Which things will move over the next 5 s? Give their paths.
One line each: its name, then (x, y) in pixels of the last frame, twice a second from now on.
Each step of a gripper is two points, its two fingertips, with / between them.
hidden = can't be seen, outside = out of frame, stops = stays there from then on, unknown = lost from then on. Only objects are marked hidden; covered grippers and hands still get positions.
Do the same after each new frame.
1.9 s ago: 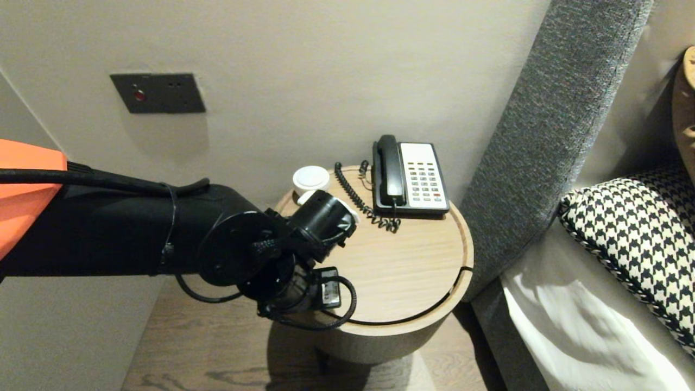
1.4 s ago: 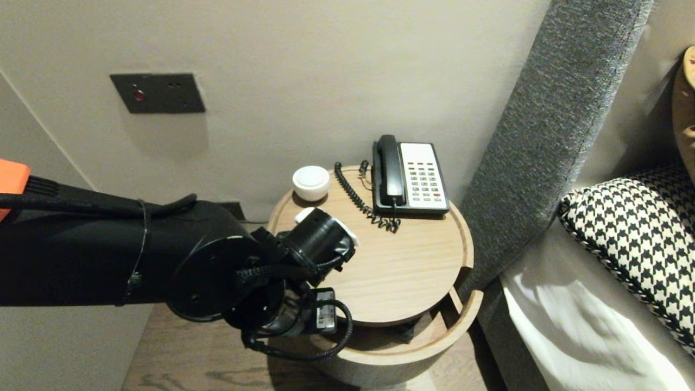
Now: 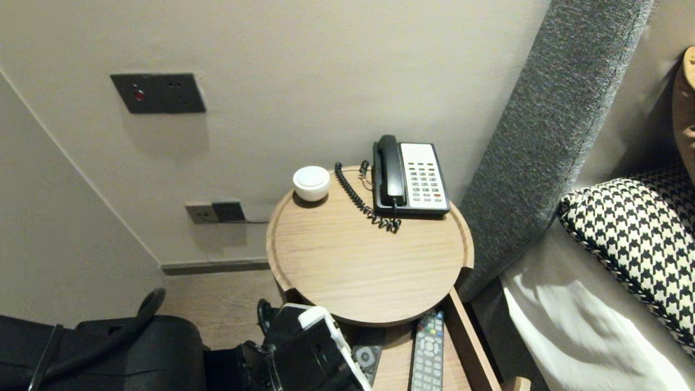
robot's left gripper: outside outside outside outside (342, 373)/(343, 373) (353, 375)/(371, 380) (352, 367)/(402, 385) (339, 376)/outside (335, 369)/outside (336, 364)/(400, 387) (339, 360)/(403, 386)

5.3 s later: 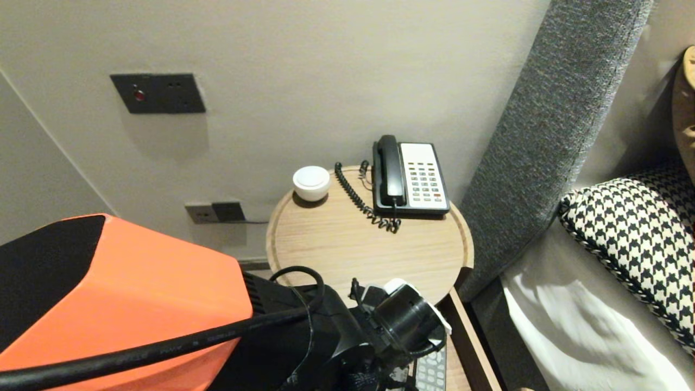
robot's left gripper: (341, 359)/(403, 385) (345, 358)/(407, 383) (353, 354)/(413, 377) (352, 358)/(411, 381) (352, 359)/(411, 381) (364, 364)/(396, 376) (366, 364)/(395, 374) (369, 358)/(398, 369) (367, 362)/(397, 373) (364, 366)/(395, 378) (361, 376)/(391, 388)

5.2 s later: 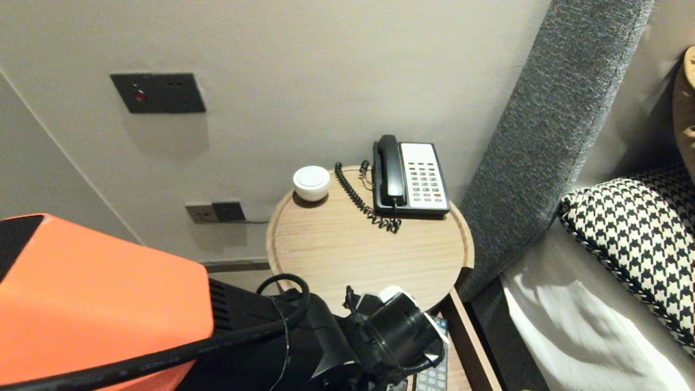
robot's left gripper: (356, 381)/outside (354, 382)/outside (366, 388)/(367, 389) (371, 388)/(373, 388) (386, 384)/(392, 386) (360, 369)/(402, 378) (346, 363)/(399, 372) (350, 358)/(408, 367) (349, 363)/(408, 370) stops

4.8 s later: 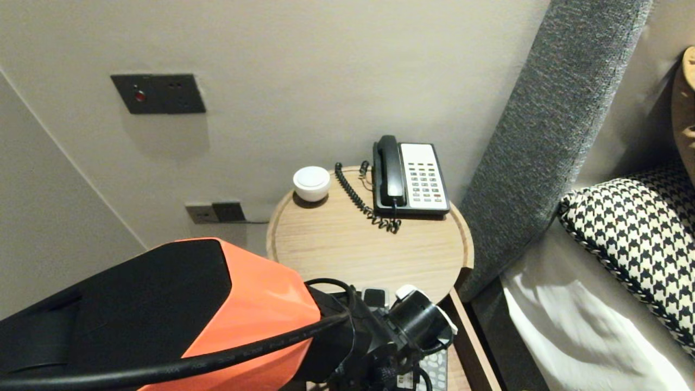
black remote control: hidden hidden hidden (371, 362) (372, 361) (372, 361) (372, 361) (372, 362) (377, 364) (386, 364) (396, 363)
robot's left gripper: (347, 366)/(406, 374) (351, 368)/(397, 375) (360, 369)/(389, 373) (361, 358)/(390, 362) (360, 351)/(391, 355) (358, 353)/(389, 356) (363, 350)/(392, 352) (365, 344)/(394, 345) (366, 351)/(395, 356) (380, 361)/(410, 375) (395, 361)/(425, 379)

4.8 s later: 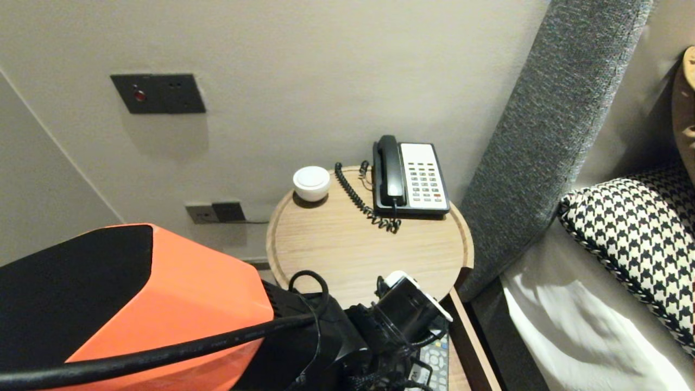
black remote control: (391, 364) (403, 361) (415, 359) (422, 357) (428, 355) (427, 346) (424, 335) (420, 325) (391, 298) (353, 273) (338, 265)
robot's left gripper: (389, 362)/(418, 379) (401, 363)/(431, 383) (409, 368)/(439, 389) (427, 361)/(459, 383) (420, 351)/(452, 372) (421, 333)/(455, 353) (420, 318)/(455, 337) (411, 295)/(446, 309) (379, 267)/(411, 275) (334, 246)/(363, 245) (321, 236)/(349, 232)

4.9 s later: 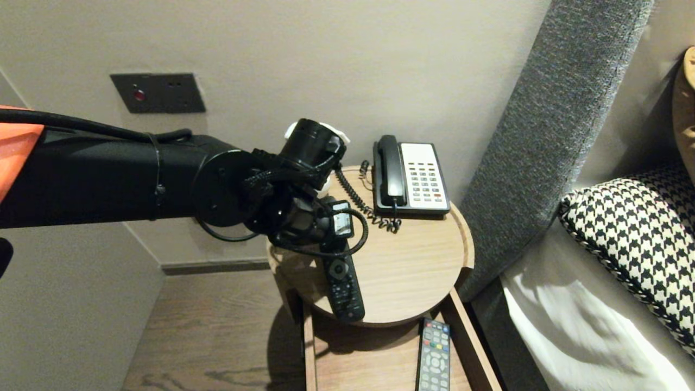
robot's left gripper: (322, 236)/(350, 232) (318, 242)/(344, 236) (317, 246)/(342, 241) (311, 247)/(347, 239) (313, 230)/(362, 223) (365, 253)/(372, 253) (420, 333)/(421, 334) (430, 372)/(444, 378) (410, 358)/(461, 379) (406, 365)/outside (403, 363)/(466, 390)

